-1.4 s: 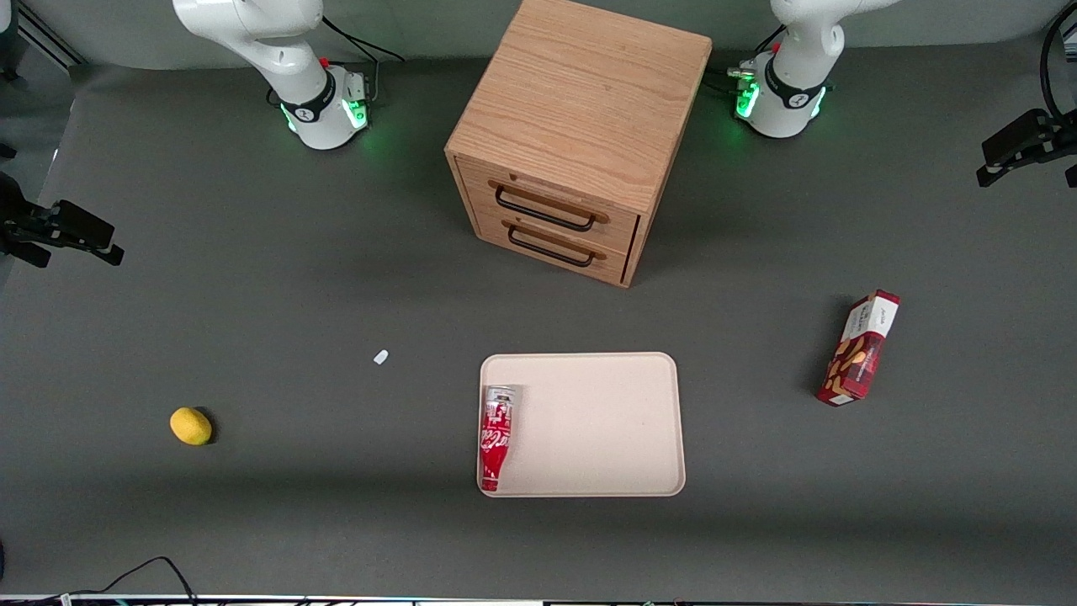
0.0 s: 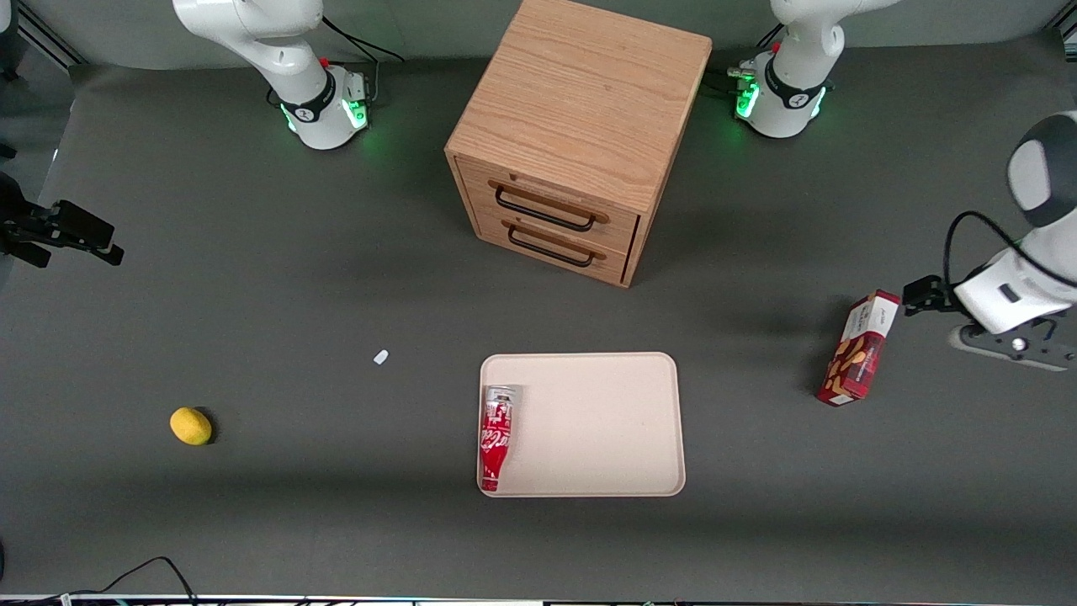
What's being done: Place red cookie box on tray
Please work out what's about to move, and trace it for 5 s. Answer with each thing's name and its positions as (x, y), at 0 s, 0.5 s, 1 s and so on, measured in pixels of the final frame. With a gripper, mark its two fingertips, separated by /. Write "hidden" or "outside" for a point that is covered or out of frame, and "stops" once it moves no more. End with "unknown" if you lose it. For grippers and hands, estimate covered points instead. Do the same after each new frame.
red cookie box: (858, 348) (858, 348) (858, 348) (858, 348) (861, 351) (883, 347) (893, 333) (791, 350) (693, 385) (669, 406) (667, 410)
gripper: (910, 311)/(974, 325) (862, 331)/(915, 349) (838, 341)/(886, 359) (847, 345)/(875, 355) (855, 350)/(863, 353) (885, 352)/(893, 354) (894, 336)/(903, 337) (787, 346)/(795, 346) (677, 392)/(685, 391) (662, 410)/(669, 410) (662, 416)/(670, 416)

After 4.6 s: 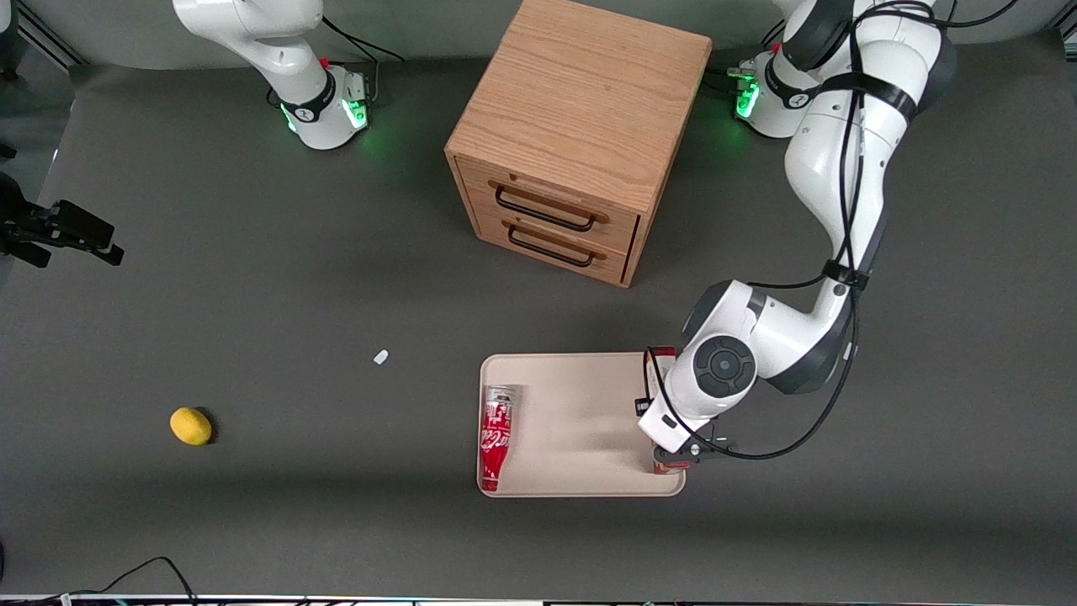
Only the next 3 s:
gripper: (662, 413)/(669, 413) (659, 416)/(673, 415) (644, 421)/(692, 418) (644, 425)/(693, 421) (695, 421)/(749, 411) (842, 333)/(904, 322) (958, 245)/(1033, 237)

